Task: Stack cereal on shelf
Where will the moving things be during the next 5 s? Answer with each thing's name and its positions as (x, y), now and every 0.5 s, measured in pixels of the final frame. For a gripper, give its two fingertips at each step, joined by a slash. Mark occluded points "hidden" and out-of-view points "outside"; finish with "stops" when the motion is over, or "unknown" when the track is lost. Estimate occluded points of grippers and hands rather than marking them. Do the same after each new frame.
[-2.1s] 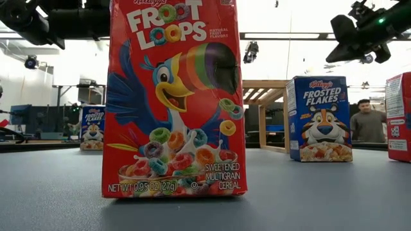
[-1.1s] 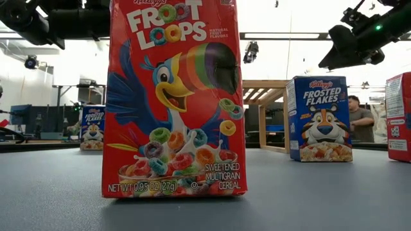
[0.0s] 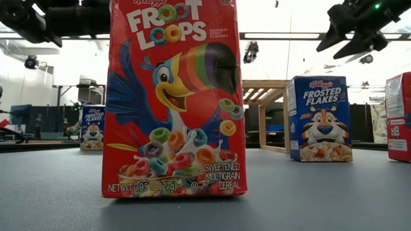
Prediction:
robot's left gripper: (155, 22)/(154, 12) (121, 20)/(118, 10) (110, 25)/(107, 15) (112, 28)/(109, 18) (115, 32)/(112, 23) (116, 33)/(113, 24) (116, 33)/(113, 24) (116, 33)/(113, 24) (116, 34)/(113, 24) (118, 37)/(115, 28) (119, 37)/(117, 28)
robot's right gripper: (312, 58)/(327, 61) (311, 61)/(325, 62) (310, 58)/(317, 56) (313, 79)/(315, 80) (324, 84)/(325, 86) (318, 96)/(320, 96) (321, 103)/(323, 102) (322, 103)/(323, 102) (322, 103)/(323, 102) (318, 81)/(319, 82) (306, 42)/(308, 43)

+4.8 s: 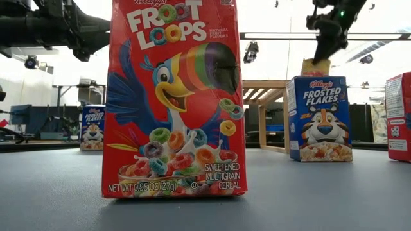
yellow Corn Pops cereal box: (314, 81) (289, 72) (264, 63) (244, 57) (240, 60) (240, 59) (240, 59) (240, 59) (240, 59) (239, 60) (233, 44)
robot's left gripper: (119, 37)/(116, 28) (120, 36)/(118, 26) (123, 36)/(121, 26) (129, 41)/(127, 31) (133, 45)/(131, 35) (134, 44)/(133, 34) (134, 42)/(133, 31) (135, 42)/(133, 32) (136, 44)/(135, 34) stops
robot's right gripper: (313, 59)/(314, 60) (293, 27)/(295, 30) (261, 34)/(261, 38) (247, 45)/(248, 47) (238, 42)/(238, 46) (244, 25)/(244, 31) (263, 19)/(264, 24) (258, 49)/(262, 53) (246, 63)/(250, 68) (243, 73)/(246, 76) (237, 56)/(238, 59)

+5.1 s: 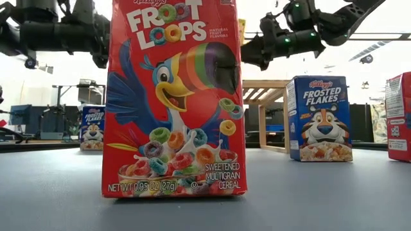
robot's left gripper: (138, 45)/(138, 36) (144, 42)/(146, 36) (135, 43)/(135, 35) (131, 43)/(131, 34) (131, 43)/(131, 35) (131, 43)/(131, 35) (132, 46)/(131, 38) (132, 46)/(132, 36) (135, 46)/(134, 36) (136, 43)/(134, 32) (138, 47)/(137, 37)
robot's right gripper: (234, 51)/(234, 55) (202, 58)/(204, 62) (178, 74)/(181, 77) (176, 79)/(178, 81) (175, 79)/(179, 82) (177, 80)/(182, 85) (199, 70)/(202, 76) (265, 15)/(259, 31) outside outside outside

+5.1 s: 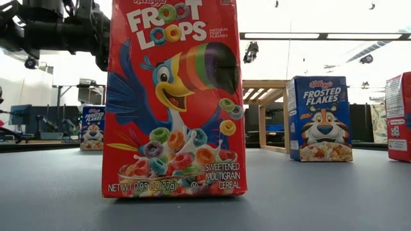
yellow Corn Pops cereal box: hidden hidden hidden hidden hidden (405, 1) (369, 8) (317, 16) (300, 15) (292, 10) (292, 7)
robot's left gripper: (140, 46)/(138, 35) (144, 38)/(141, 26) (148, 29)/(143, 16) (150, 33)/(145, 20) (151, 33)/(145, 18) (153, 31)/(145, 15) (171, 12)/outside (218, 25)/(211, 6) (248, 15)/outside (248, 16)/outside (252, 26)/(252, 7)

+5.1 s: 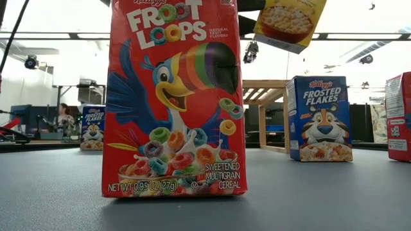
yellow Corn Pops cereal box: (292, 6) (289, 4) (287, 1) (274, 1) (259, 1) hidden hidden hidden hidden hidden hidden
robot's left gripper: (252, 24)/(252, 5) (253, 20)/(254, 2) (254, 17)/(254, 3) (252, 22)/(253, 9) (233, 13)/(232, 2) outside (156, 21)/(155, 13) (155, 36)/(154, 30) (152, 44)/(151, 39) (148, 52)/(145, 47) (140, 59)/(137, 53)

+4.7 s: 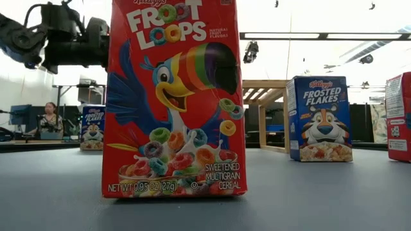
robot's left gripper: (142, 55)/(140, 50) (142, 65)/(139, 60) (150, 73)/(146, 67) (150, 74)/(146, 67) (150, 77)/(145, 68) (141, 75)/(137, 65) (133, 60)/(130, 51) (119, 89)/(123, 83) (107, 78)/(111, 75) (98, 84)/(97, 82) (99, 95)/(95, 95)

